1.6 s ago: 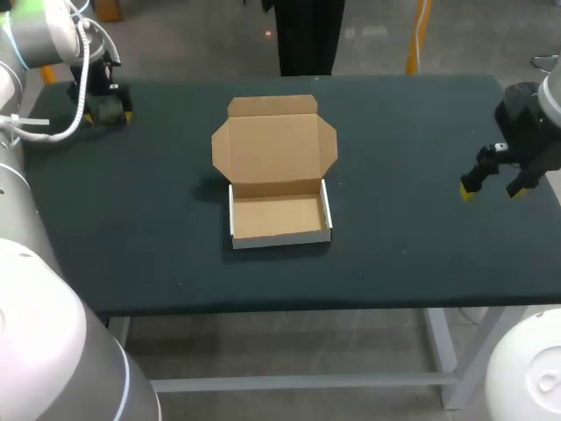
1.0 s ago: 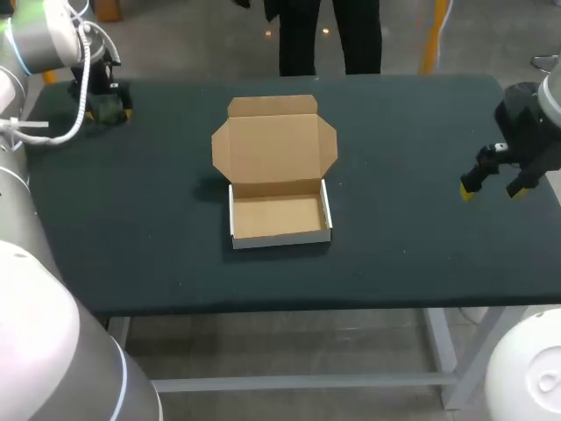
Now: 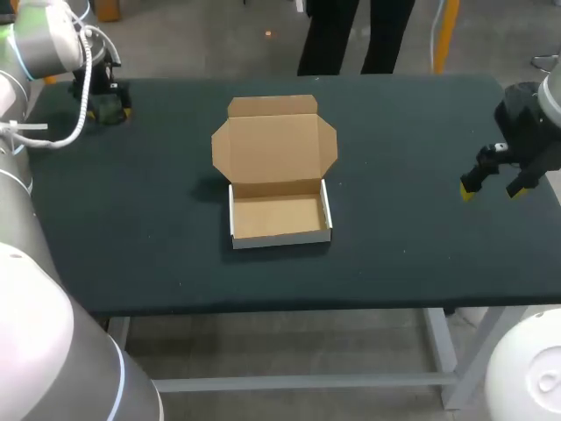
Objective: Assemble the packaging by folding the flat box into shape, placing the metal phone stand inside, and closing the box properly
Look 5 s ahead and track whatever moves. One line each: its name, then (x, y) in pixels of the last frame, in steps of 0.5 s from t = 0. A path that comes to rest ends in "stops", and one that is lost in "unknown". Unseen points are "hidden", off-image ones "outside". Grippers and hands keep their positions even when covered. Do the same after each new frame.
metal phone stand: (108, 108) (108, 108) (107, 108) (105, 106) (107, 105) (113, 107) (115, 114) (117, 122) (128, 131) (144, 140) (159, 149)
robot's left gripper: (109, 110) (109, 111) (108, 112) (106, 108) (108, 107) (118, 110) (119, 117) (120, 122) (125, 126) (136, 131) (157, 142)
robot's right gripper: (492, 192) (492, 192) (492, 192) (492, 192) (479, 182) (470, 197) (459, 203) (442, 200) stops

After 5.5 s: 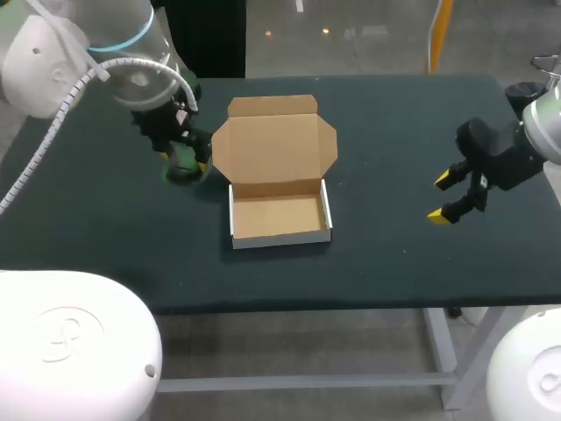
metal phone stand: (184, 162) (218, 175) (241, 178) (262, 187) (278, 192) (281, 196) (280, 199) (276, 201) (275, 204) (277, 209) (279, 213)
robot's left gripper: (186, 157) (222, 169) (245, 172) (265, 182) (280, 186) (284, 190) (283, 192) (279, 195) (278, 200) (279, 207) (281, 204)

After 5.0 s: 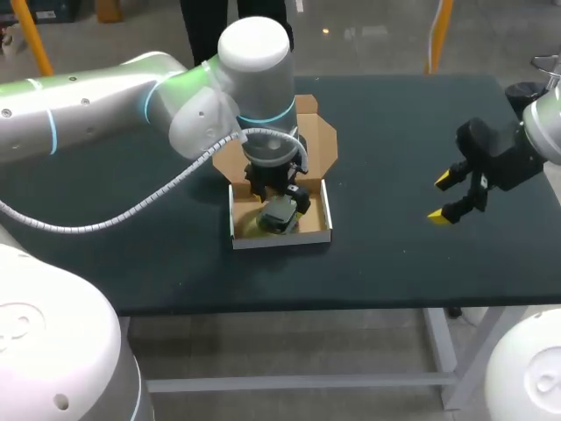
metal phone stand: (279, 213) (279, 212) (279, 212) (279, 212) (279, 212) (280, 213) (282, 215) (282, 222) (280, 233) (280, 240) (280, 241)
cardboard box: (276, 171) (276, 171) (276, 171) (276, 171) (276, 171) (277, 171) (281, 173) (282, 180) (280, 189) (280, 196) (280, 197)
robot's left gripper: (281, 204) (280, 201) (281, 203) (279, 200) (280, 210) (281, 221) (286, 232) (287, 243) (285, 256) (285, 263) (290, 246)

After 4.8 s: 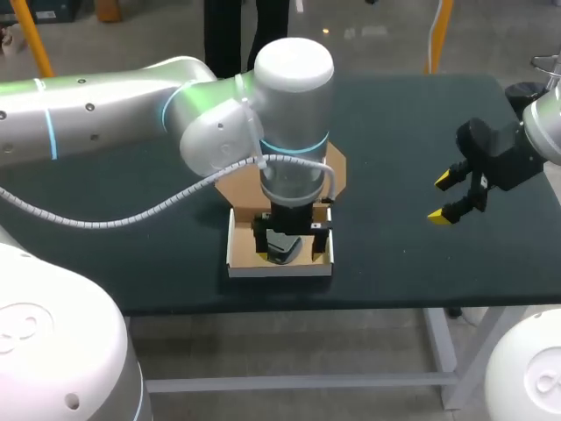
robot's left gripper: (289, 253) (283, 235) (262, 215) (240, 195) (236, 196) (218, 176) (206, 163) (204, 160) (204, 160) (217, 162) (230, 163)
robot's right gripper: (441, 199) (441, 199) (441, 199) (441, 199) (441, 199) (441, 199) (434, 192) (418, 171) (401, 156) (384, 148) (376, 147)

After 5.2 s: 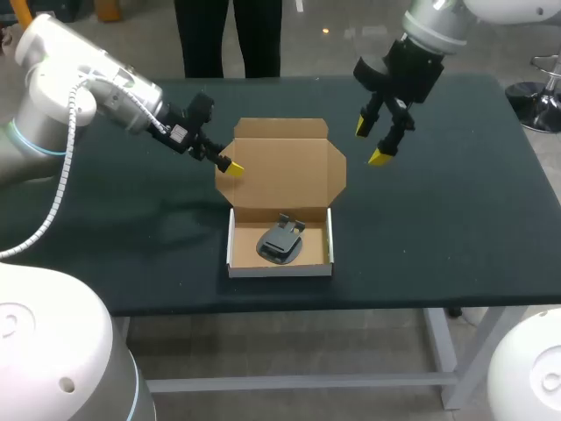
robot's left gripper: (234, 164) (237, 167) (240, 168) (240, 169) (239, 170) (238, 171) (238, 172) (237, 173) (238, 175) (236, 178) (236, 180)
robot's right gripper: (369, 143) (364, 138) (360, 139) (359, 140) (358, 141) (357, 141) (355, 136) (351, 136) stops

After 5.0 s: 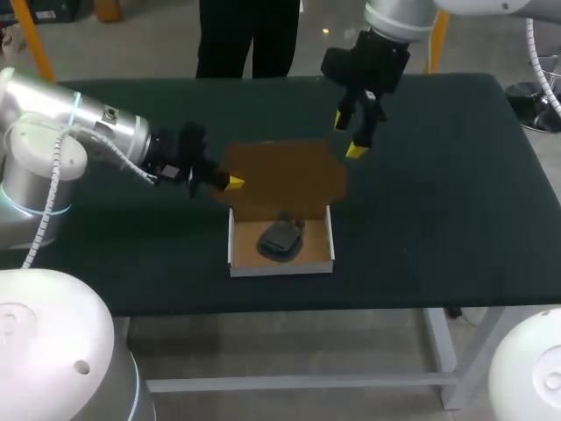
robot's right gripper: (347, 137) (342, 125) (327, 118) (328, 117) (304, 113) (290, 124) (283, 131) (281, 136) (281, 142) (281, 148) (282, 152)

